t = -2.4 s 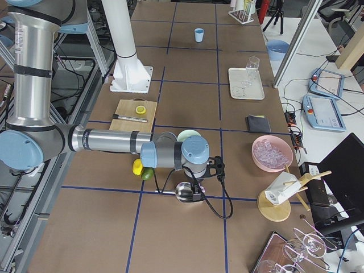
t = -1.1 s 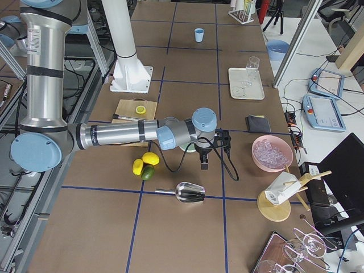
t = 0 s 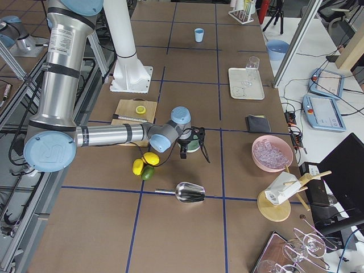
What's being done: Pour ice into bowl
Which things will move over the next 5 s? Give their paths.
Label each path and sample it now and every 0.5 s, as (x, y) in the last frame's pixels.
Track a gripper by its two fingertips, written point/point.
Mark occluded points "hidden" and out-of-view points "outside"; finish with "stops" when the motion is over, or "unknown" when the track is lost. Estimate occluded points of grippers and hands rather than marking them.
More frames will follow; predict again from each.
light green bowl: (189, 141) (190, 131) (190, 121) (192, 99) (196, 70) stops
robot's left gripper: outside outside outside outside outside outside outside (207, 5)/(205, 9) (196, 17)/(195, 21) (188, 26)/(188, 31) (191, 31)/(191, 37)
robot's right gripper: (186, 142)/(185, 156) (185, 147)/(184, 155) (185, 140)/(185, 141) (193, 103)/(193, 103) (193, 73)/(193, 74) (194, 71)/(194, 71) (194, 71)/(194, 72) (197, 62)/(194, 71) (205, 59)/(201, 69) (208, 70)/(205, 81) (208, 76)/(206, 87)

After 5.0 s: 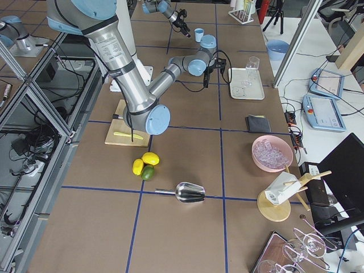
light blue cup: (199, 35) (199, 35) (199, 35) (199, 35) (199, 34) (202, 32) (204, 29) (205, 30) (205, 33) (204, 38) (201, 44)
robot's left gripper: (191, 31)/(191, 37) (194, 30)/(194, 36) (196, 35)/(196, 41) (198, 33)/(198, 39) (199, 32)/(199, 38) (200, 33)/(201, 38) (205, 28)/(205, 33) (207, 28)/(206, 34) (207, 34)/(205, 40) (206, 38)/(204, 43) (203, 44)/(201, 50)
robot's right gripper: (208, 76)/(206, 87) (208, 77)/(206, 88) (208, 77)/(206, 89) (208, 77)/(206, 88) (208, 76)/(206, 88) (208, 76)/(206, 88) (208, 76)/(206, 88) (209, 76)/(207, 88) (209, 79)/(207, 90) (211, 82)/(209, 94) (214, 86)/(212, 98)

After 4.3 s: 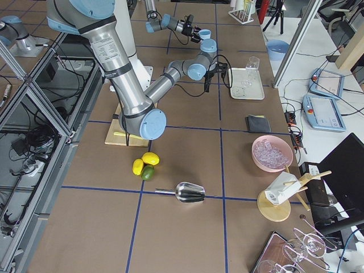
light blue cup: (205, 36) (202, 42) (200, 47) (200, 47) (200, 47) (200, 48) (200, 48) (201, 47) (201, 47) (201, 44) (201, 40)
robot's left gripper: (206, 36)/(205, 42) (204, 41)/(203, 47) (202, 46)/(200, 53) (202, 47)/(200, 55) (203, 43)/(201, 52) (203, 42)/(201, 51) (204, 43)/(202, 50) (205, 42)/(202, 48) (205, 42)/(203, 46) stops
robot's right gripper: (210, 80)/(207, 92) (213, 84)/(211, 96) (214, 87)/(212, 98) stops

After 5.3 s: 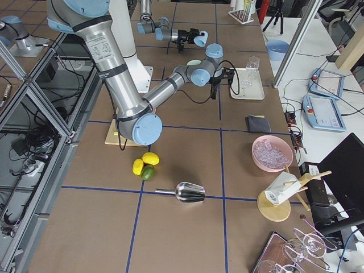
light blue cup: (201, 39) (199, 29) (197, 19) (196, 18) (196, 20) (196, 21) (196, 22) (196, 24) (196, 26) (196, 28) (195, 29)
robot's left gripper: (204, 35)/(202, 40) (203, 25)/(201, 30) (200, 13)/(199, 19) (200, 11)/(198, 19) (199, 18)/(196, 25) (199, 20)/(196, 26) (198, 21)/(197, 26) (198, 22)/(196, 26) (197, 25)/(196, 29) (196, 28)/(195, 32) (196, 28)/(195, 32)

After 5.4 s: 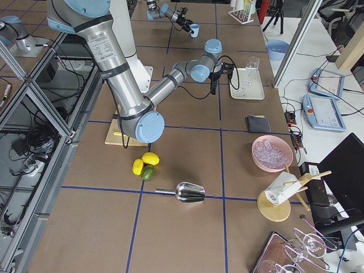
light green bowl: (196, 68) (196, 68) (196, 68) (196, 68) (196, 68) (196, 68) (196, 68) (196, 68) (197, 67) (200, 62) (203, 59)
robot's left gripper: (196, 27)/(194, 32) (195, 28)/(193, 33) (194, 27)/(191, 32) (192, 27)/(189, 32) (187, 24)/(184, 28) (181, 24)/(177, 27) (177, 20)/(174, 22) (176, 18)/(173, 19) (180, 20)/(178, 20) (188, 20)/(185, 22) (205, 11)/(201, 15)
robot's right gripper: (215, 82)/(214, 94) (211, 80)/(209, 91) (207, 76)/(205, 87) (205, 75)/(203, 86) (203, 74)/(201, 85) (197, 70)/(195, 80) (198, 64)/(195, 74) (197, 68)/(195, 76) (195, 72)/(195, 73) (196, 69)/(196, 70) (202, 65)/(202, 66)

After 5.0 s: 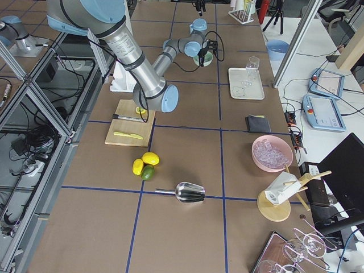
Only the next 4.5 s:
light green bowl: (203, 58) (203, 78) (203, 99) (203, 119) (200, 135) (197, 150) (196, 154) hidden hidden hidden
robot's left gripper: (204, 12)/(201, 16) outside/(214, 6) outside/(214, 2) outside outside outside outside outside outside outside
robot's right gripper: (202, 65)/(202, 66) (210, 77)/(210, 77) (210, 100)/(210, 101) (204, 128)/(204, 129) (199, 153)/(199, 153) (196, 159)/(197, 162) (200, 156)/(201, 171) (207, 162)/(210, 180) (206, 165)/(209, 185) (199, 168)/(199, 188)

